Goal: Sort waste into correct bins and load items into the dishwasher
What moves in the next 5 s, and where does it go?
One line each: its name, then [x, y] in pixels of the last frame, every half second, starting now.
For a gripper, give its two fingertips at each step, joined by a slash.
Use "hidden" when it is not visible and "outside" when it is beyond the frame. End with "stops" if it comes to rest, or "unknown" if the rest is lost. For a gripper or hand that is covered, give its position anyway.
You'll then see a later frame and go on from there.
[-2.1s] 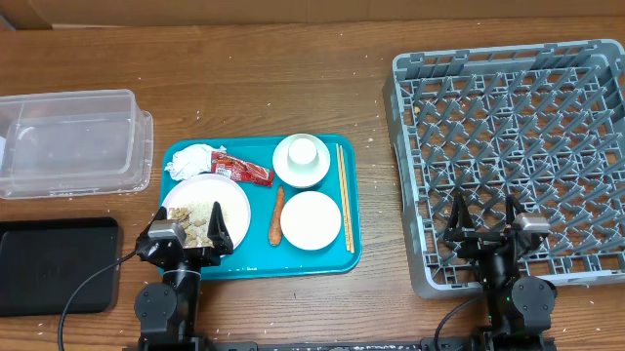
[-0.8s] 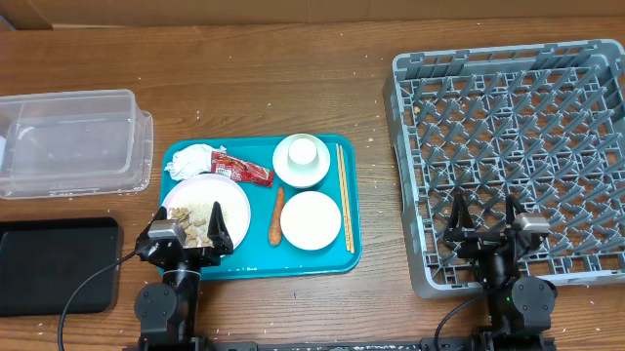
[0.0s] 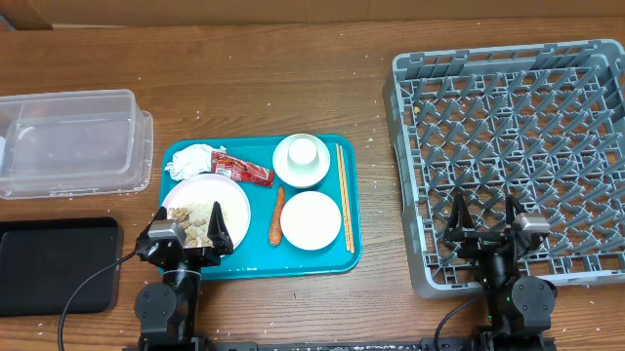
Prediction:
robot's left gripper: [166, 208]/[216, 203] [166, 208]/[216, 203] [166, 208]/[216, 203] [166, 208]/[216, 203] [166, 208]/[216, 203] [166, 208]/[216, 203] [189, 201]/[231, 203] [202, 206]/[242, 213] [200, 155]/[245, 147] [201, 194]/[247, 172] [220, 207]/[260, 194]

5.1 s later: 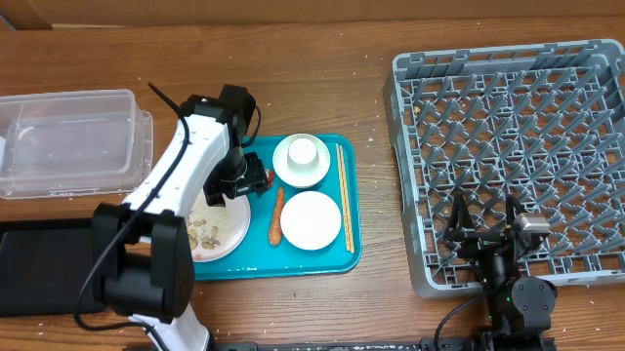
large white plate: [204, 217] [204, 217] [204, 217] [205, 217] [205, 217] [206, 216] [204, 222] [197, 225] [179, 217] [152, 203] [86, 226]
rice and peanut scraps: [198, 225] [198, 225] [198, 225] [199, 225] [200, 225] [200, 224] [198, 230] [192, 233] [173, 228] [145, 217] [77, 241]
robot's left gripper: [224, 205]/[257, 195] [230, 198]/[260, 189] [238, 205]/[265, 197] [239, 209]/[266, 203] [242, 211]/[263, 207] [247, 210]/[256, 208] [247, 216]/[247, 216] [244, 219]/[244, 219] [234, 203]/[234, 203] [193, 182]/[194, 182] [121, 191]/[121, 191]

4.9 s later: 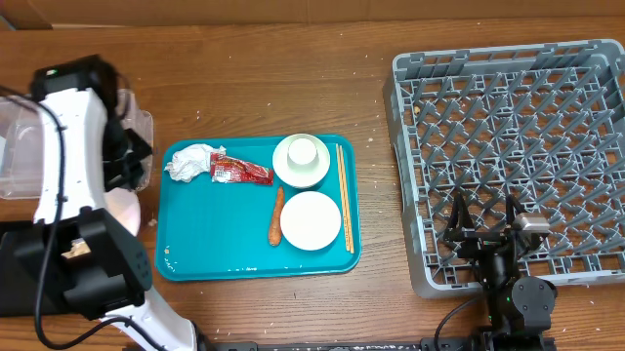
large white plate: [95, 223] [50, 237] [41, 236] [40, 240] [37, 241] [32, 236] [32, 236] [40, 240] [94, 226] [169, 208] [208, 211]
rice and peanut scraps: [86, 238] [42, 254] [37, 263] [49, 269] [57, 274] stops
robot's left gripper: [134, 190]/[134, 190] [77, 194]/[77, 194] [58, 192]/[58, 192] [43, 201]/[43, 201] [16, 213]/[16, 213] [8, 208]/[8, 208] outside [13, 214]/[13, 214] [100, 186]/[101, 186] [220, 167]/[220, 167] [255, 202]/[256, 202]

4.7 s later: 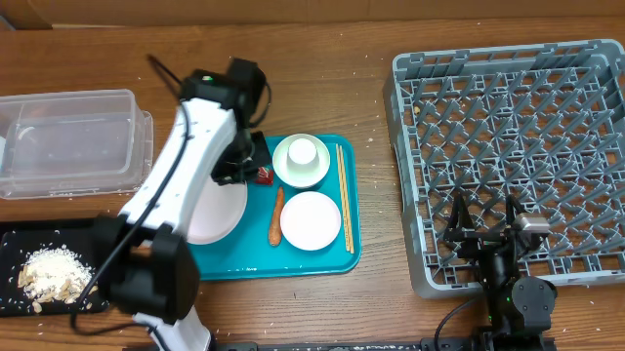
large white plate: [201, 201] [212, 217] [213, 225] stops
red wrapper: [241, 170] hidden hidden [241, 170] [241, 170] [241, 171] [244, 171] [239, 141] [208, 99] [71, 117] [87, 144]
robot's left gripper: [244, 180]/[245, 180] [257, 208]/[257, 208] [254, 213]/[259, 212] [216, 152]/[252, 140] [206, 144]/[235, 126] [235, 172]/[254, 152] [241, 166]/[251, 154] [243, 158]/[243, 158] [203, 84]/[203, 84] [57, 106]/[59, 101] [79, 148]/[95, 118]

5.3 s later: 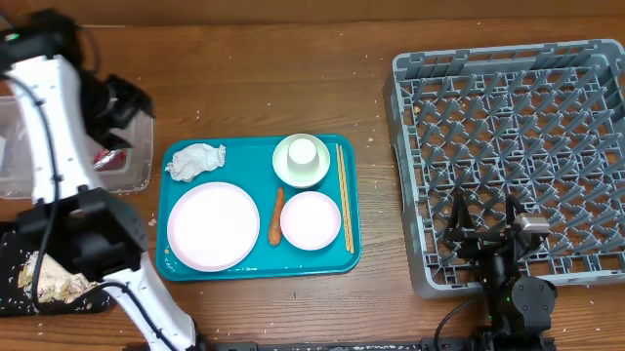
crumpled white napkin: [194, 161] [194, 161] [194, 161] [196, 166] [190, 166] [159, 110] [89, 146] stops
robot's left gripper: [134, 144]/[155, 117] [188, 161]/[209, 137] [180, 168]/[195, 142] [189, 176]/[200, 155] [192, 171]/[193, 171] [151, 97]/[151, 96] [45, 140]/[55, 103] [106, 146]/[129, 109] [144, 133]/[183, 100] [147, 134]/[186, 102] [147, 128]/[186, 95]
robot's right gripper: [459, 194]/[507, 196] [459, 194]/[507, 196] [459, 194]/[507, 196] [459, 194]/[507, 196] [459, 194]/[507, 196] [459, 194]/[507, 196] [459, 194]/[507, 196] [459, 194]/[507, 196] [460, 193]/[508, 195] [432, 210]/[466, 189] [484, 203]/[526, 171]

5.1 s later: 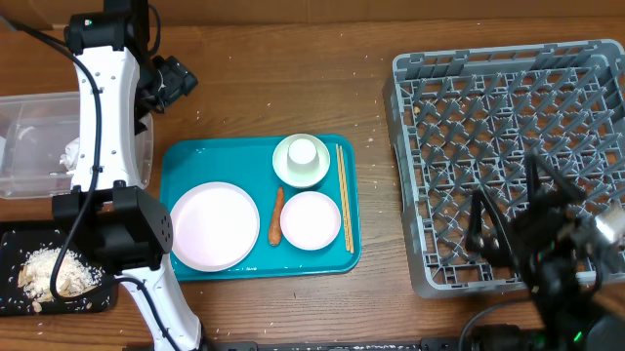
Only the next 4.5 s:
small white cup: [303, 153] [303, 153] [303, 153] [303, 153] [303, 153] [303, 153] hidden hidden hidden [397, 46]
robot's left gripper: [147, 127]/[186, 94] [145, 130]/[182, 96] [105, 144]/[139, 105] stops
robot's right gripper: [480, 182]/[529, 149] [384, 65]/[415, 42] [311, 96]/[348, 91] [270, 120]/[321, 104] [272, 127]/[318, 114] [277, 149]/[322, 138] [279, 159]/[323, 147] [291, 162]/[321, 153] [286, 138]/[312, 132] [414, 35]/[442, 43]

